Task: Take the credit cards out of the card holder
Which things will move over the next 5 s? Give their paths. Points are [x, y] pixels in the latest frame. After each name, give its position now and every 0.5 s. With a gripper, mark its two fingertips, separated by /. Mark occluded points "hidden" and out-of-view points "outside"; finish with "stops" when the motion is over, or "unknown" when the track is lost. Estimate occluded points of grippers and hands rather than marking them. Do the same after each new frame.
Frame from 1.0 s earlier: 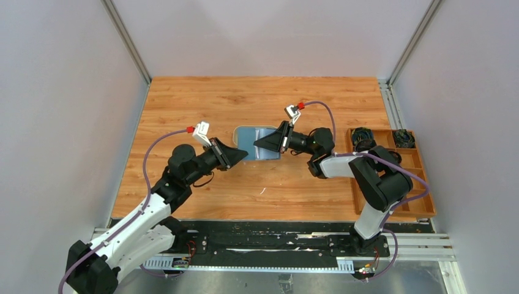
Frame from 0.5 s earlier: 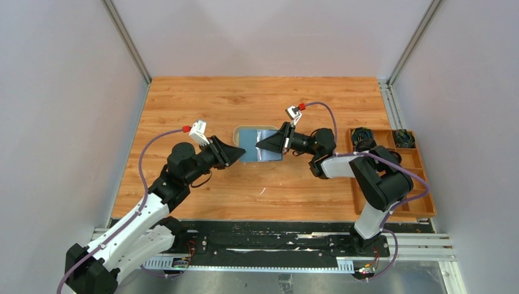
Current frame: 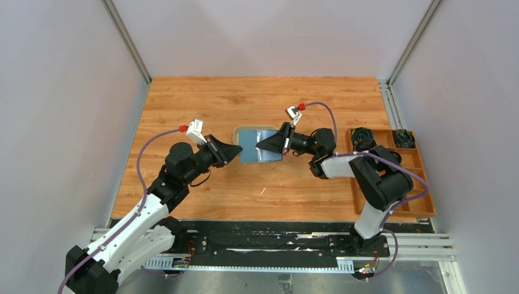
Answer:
blue card holder: [260, 145] [258, 146] [251, 147] [245, 163] [248, 176] [248, 181] stops
white credit card: hidden hidden [257, 147] [265, 142] [263, 132] [252, 133] [247, 134] [247, 136] stops
robot's left gripper: [241, 147]/[241, 147] [239, 146]/[239, 146] [234, 145]/[234, 145] [234, 160]/[234, 160] [231, 172]/[231, 172] [229, 179]/[230, 178] [220, 180]/[231, 176] [217, 181]/[230, 177] [216, 181]/[230, 176] [209, 141]/[230, 138] [223, 133]/[242, 138]
robot's right gripper: [256, 144]/[256, 144] [257, 144]/[257, 144] [263, 145]/[263, 145] [272, 143]/[272, 143] [269, 129]/[269, 129] [257, 131]/[257, 131] [251, 131]/[251, 131] [249, 135]/[249, 135] [246, 134]/[251, 136] [251, 131]/[263, 133] [262, 126]/[275, 125]

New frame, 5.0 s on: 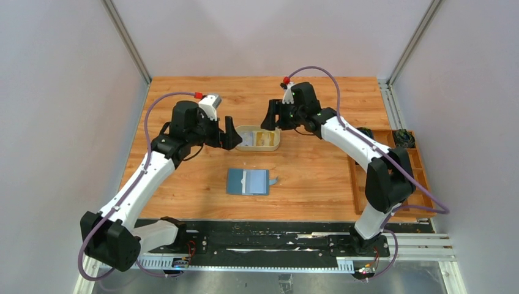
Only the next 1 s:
robot's left gripper: [222, 133]/[241, 138] [207, 127]/[229, 130] [198, 125]/[222, 126]
robot's right gripper: [262, 127]/[275, 125] [271, 132]/[286, 129] [287, 132]/[302, 130]

